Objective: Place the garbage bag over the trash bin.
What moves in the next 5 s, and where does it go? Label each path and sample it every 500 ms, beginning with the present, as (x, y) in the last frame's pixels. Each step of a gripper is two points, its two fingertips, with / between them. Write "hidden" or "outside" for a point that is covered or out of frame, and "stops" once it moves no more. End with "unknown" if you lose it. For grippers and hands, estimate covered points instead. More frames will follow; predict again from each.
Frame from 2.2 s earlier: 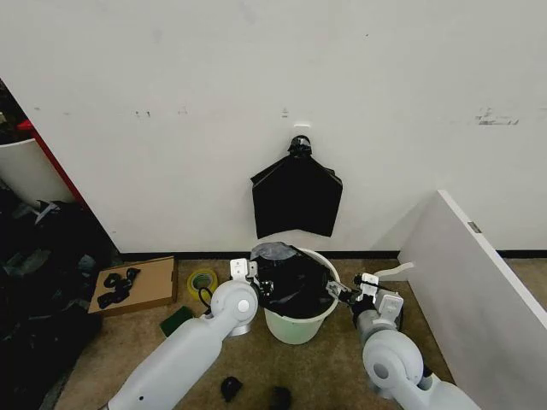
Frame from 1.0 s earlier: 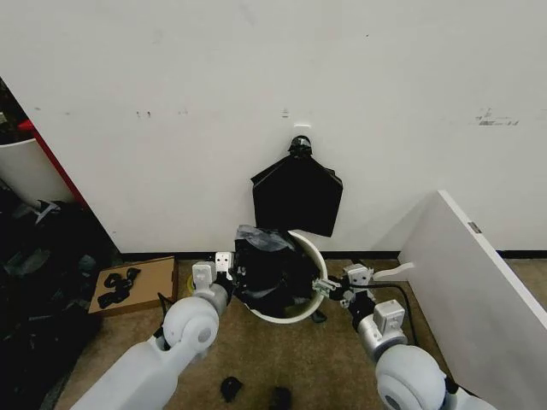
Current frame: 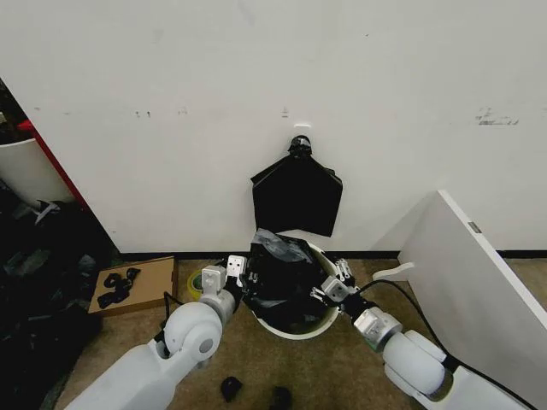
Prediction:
black garbage bag: (287, 281) (287, 283) (289, 286) (291, 289) (292, 289) (284, 284) (279, 280) (285, 290) (291, 300) (292, 302) (294, 303)
light green trash bin: (293, 291) (295, 294) (293, 298) (291, 302) (288, 299) (281, 291) (277, 286) (281, 293) (286, 302) (287, 303) (291, 310)
robot's left gripper: (256, 266)/(258, 266) (257, 268)/(259, 269) (255, 269)/(257, 269) (252, 271)/(254, 271) (252, 269)/(254, 269) (236, 262)/(237, 262) (235, 262)/(237, 262) (242, 265)/(244, 265) (251, 268)/(253, 268) (251, 266)/(253, 267) (255, 269)/(257, 270)
robot's right gripper: (322, 254)/(306, 272) (311, 259)/(307, 263) (316, 257)/(316, 257) (343, 251)/(342, 251) (347, 260)/(347, 260) (350, 250)/(334, 255) (339, 282)/(311, 284) (331, 241)/(306, 262) (331, 250)/(312, 266) (321, 259)/(317, 263) (323, 244)/(323, 244)

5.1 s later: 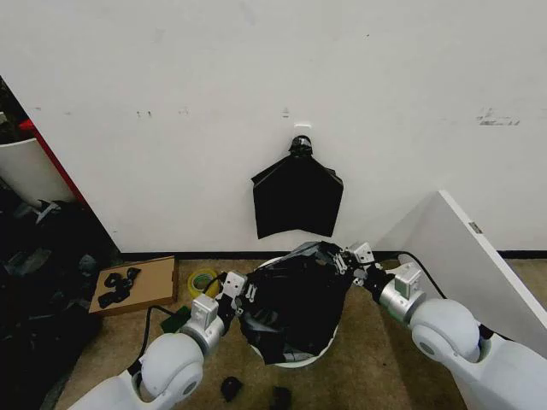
black garbage bag: (295, 303) (301, 305) (297, 300) (291, 293) (283, 290) (279, 290) (279, 290) (279, 288) (281, 285) stops
light green trash bin: (291, 312) (294, 319) (291, 304) (290, 300) (283, 296) (280, 295) (280, 294) (279, 292) (279, 290) stops
robot's left gripper: (258, 271)/(260, 271) (271, 273)/(272, 275) (263, 258)/(264, 259) (258, 260)/(259, 261) (239, 259)/(241, 259) (241, 261)/(242, 261) (241, 260)/(243, 260) (239, 259)/(240, 259) (237, 256)/(238, 256) stops
robot's right gripper: (324, 242)/(324, 242) (329, 238)/(329, 238) (333, 259)/(332, 259) (343, 242)/(331, 245) (358, 240)/(337, 236) (339, 271)/(314, 272) (331, 274)/(318, 273) (328, 269)/(328, 269) (335, 274)/(335, 274) (334, 292)/(334, 292) (329, 297)/(329, 297)

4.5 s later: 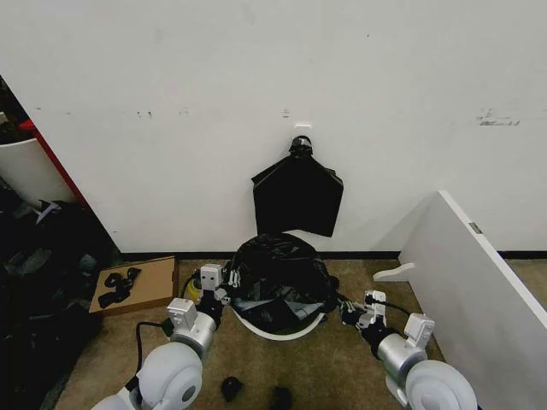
robot's left gripper: (236, 255)/(238, 256) (236, 255)/(238, 255) (236, 255)/(237, 255) (234, 257)/(235, 257) (237, 257)/(238, 257) (241, 258)/(242, 258) (245, 259)/(246, 259) (245, 259)/(246, 259) (238, 255)/(239, 255) (241, 261)/(242, 260) (246, 264)/(247, 263)
robot's right gripper: (334, 292)/(334, 292) (329, 297)/(329, 297) (333, 300)/(331, 300) (373, 275)/(358, 270) (325, 287)/(297, 313) (310, 293)/(288, 312) (301, 304)/(294, 310) (296, 309)/(295, 309) (284, 336)/(284, 336) (286, 342)/(286, 342) (292, 343)/(292, 343)

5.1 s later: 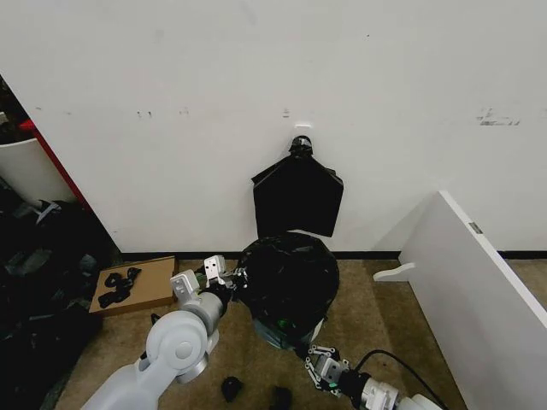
black garbage bag: (288, 288) (282, 282) (276, 275) (283, 275) (298, 281) (323, 292) (332, 295) (336, 298) (336, 299) (331, 296) (323, 286)
light green trash bin: (288, 290) (282, 283) (276, 277) (283, 277) (298, 282) (323, 293) (332, 295) (335, 298) (335, 299) (331, 296) (323, 286)
robot's left gripper: (245, 263)/(247, 263) (240, 257)/(241, 256) (234, 252)/(235, 251) (236, 248)/(237, 247) (270, 247)/(271, 247) (291, 256)/(292, 257) (296, 257)/(297, 257) (298, 258)/(299, 259) (299, 260)/(300, 260) (294, 257)/(296, 257) (283, 249)/(285, 250)
robot's right gripper: (292, 344)/(291, 344) (307, 327)/(298, 345) (313, 325)/(296, 363) (323, 305)/(301, 331) (323, 291)/(314, 293) (319, 286)/(319, 286) (309, 290)/(309, 290) (313, 289)/(313, 289) (319, 289)/(319, 289) (319, 289)/(319, 289) (313, 279)/(313, 279)

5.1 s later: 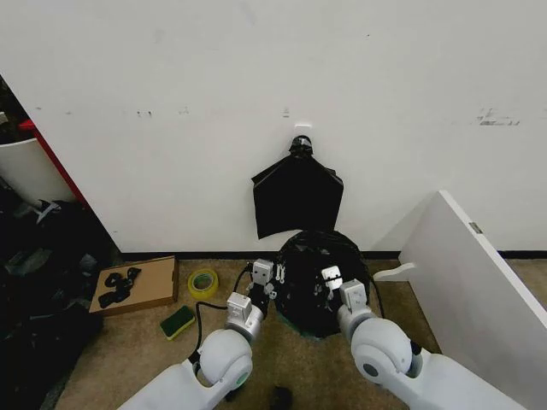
black garbage bag: (321, 284) (330, 292) (338, 296) (337, 294) (335, 296) (332, 290) (303, 276) (288, 278) (285, 290) (281, 296) (280, 296)
light green trash bin: (321, 284) (330, 292) (338, 296) (337, 294) (335, 296) (332, 290) (303, 276) (288, 280) (284, 294) (281, 299) (280, 299)
robot's left gripper: (284, 250)/(285, 251) (296, 258)/(298, 258) (298, 257)/(299, 257) (293, 253)/(294, 254) (296, 256)/(297, 256) (291, 252)/(293, 253) (259, 237)/(260, 237) (248, 260)/(250, 260) (246, 273)/(248, 272) (237, 275)/(252, 268) (208, 255)/(240, 253)
robot's right gripper: (316, 273)/(316, 273) (313, 269)/(313, 269) (317, 277)/(317, 277) (319, 275)/(319, 275) (314, 282)/(314, 282) (313, 278)/(313, 278) (321, 263)/(321, 263) (333, 246)/(325, 248) (353, 245)/(327, 247) (357, 248)/(323, 251) (374, 245)/(338, 247)

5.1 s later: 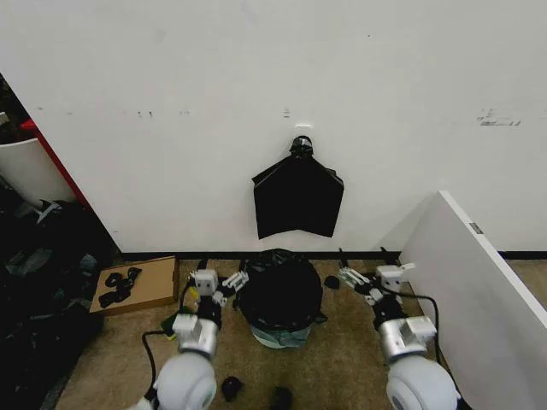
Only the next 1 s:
robot's left gripper: (210, 255)/(244, 256) (180, 285)/(221, 285) (175, 282)/(219, 282)
robot's right gripper: (385, 250)/(349, 251) (401, 280)/(361, 284) (401, 283)/(359, 288)

